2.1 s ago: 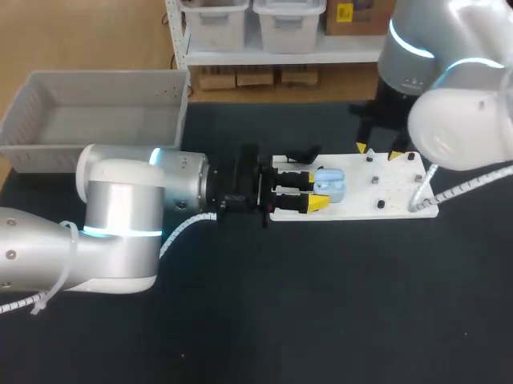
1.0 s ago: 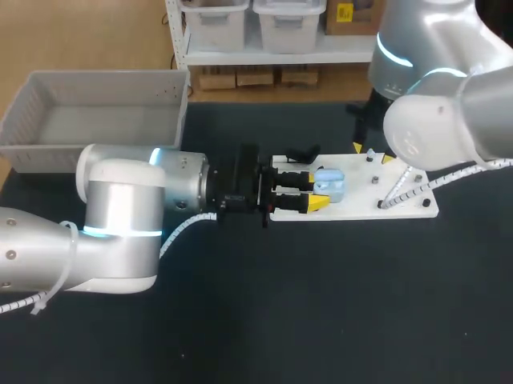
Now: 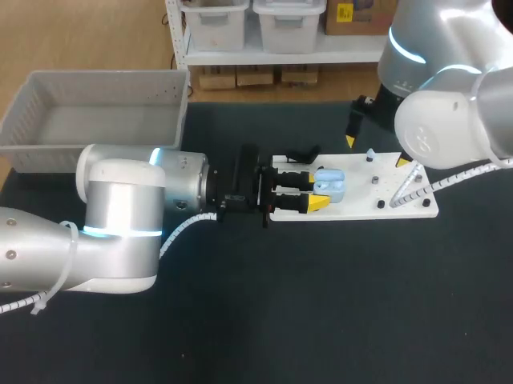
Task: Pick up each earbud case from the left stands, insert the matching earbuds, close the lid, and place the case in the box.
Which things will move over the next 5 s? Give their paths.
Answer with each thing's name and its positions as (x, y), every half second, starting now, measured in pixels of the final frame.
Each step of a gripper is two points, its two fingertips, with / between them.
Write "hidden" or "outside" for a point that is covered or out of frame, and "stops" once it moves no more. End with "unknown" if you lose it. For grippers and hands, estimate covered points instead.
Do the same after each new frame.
light blue earbud: (370, 154) (370, 154) (370, 154) (370, 154) (370, 154) (370, 154) (372, 147) (382, 132) (389, 125) (387, 122) (376, 119)
robot's right gripper: (355, 147)/(398, 165) (352, 149)/(393, 165) (363, 149)/(382, 157) (363, 152)/(380, 158) (365, 153)/(378, 158) (368, 155)/(376, 158) (369, 147)/(377, 150) (378, 132)/(387, 134) (385, 126)/(394, 126) (381, 122)/(390, 121) (371, 119)/(381, 118)

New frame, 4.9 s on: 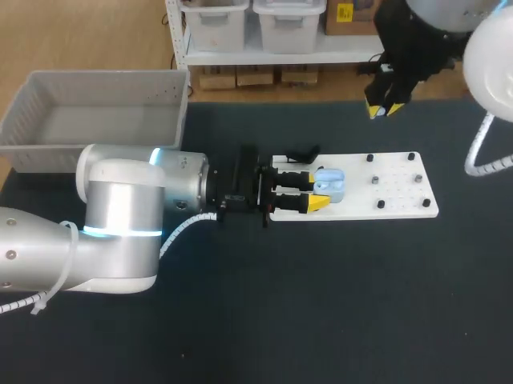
light blue earbud: (380, 112) (362, 146) (345, 166) (333, 177) (328, 181) (327, 182) (327, 182) (326, 182) stops
robot's right gripper: (374, 114)/(384, 113) (356, 148)/(366, 146) (337, 171)/(347, 169) (326, 176)/(335, 174) (322, 182)/(331, 180) (322, 183)/(331, 181) (322, 182)/(331, 180) (320, 183)/(329, 180) (319, 183)/(328, 181) (310, 184)/(333, 179) (322, 140)/(375, 137)

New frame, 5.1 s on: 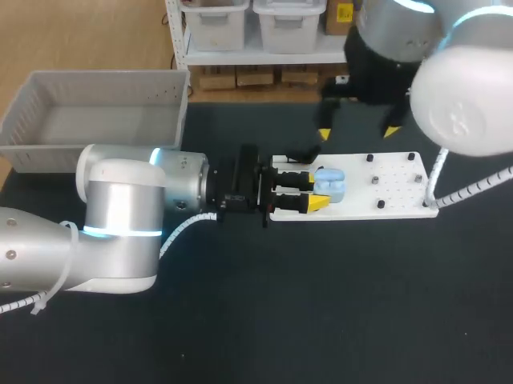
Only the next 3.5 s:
light blue earbud case: (329, 186) (329, 188) (329, 189) (315, 183) (278, 167) (241, 150) (175, 111) (110, 71)
robot's left gripper: (328, 187)/(329, 198) (328, 187)/(329, 198) (328, 187)/(329, 198) (328, 187)/(329, 198) (312, 174)/(313, 185) (240, 148)/(243, 160) (146, 109)/(152, 119) (85, 75)/(93, 84)
robot's right gripper: (330, 135)/(383, 134) (343, 149)/(395, 152) (335, 170)/(387, 171) (331, 161)/(385, 162) (341, 125)/(397, 123) (355, 143)/(410, 137) stops

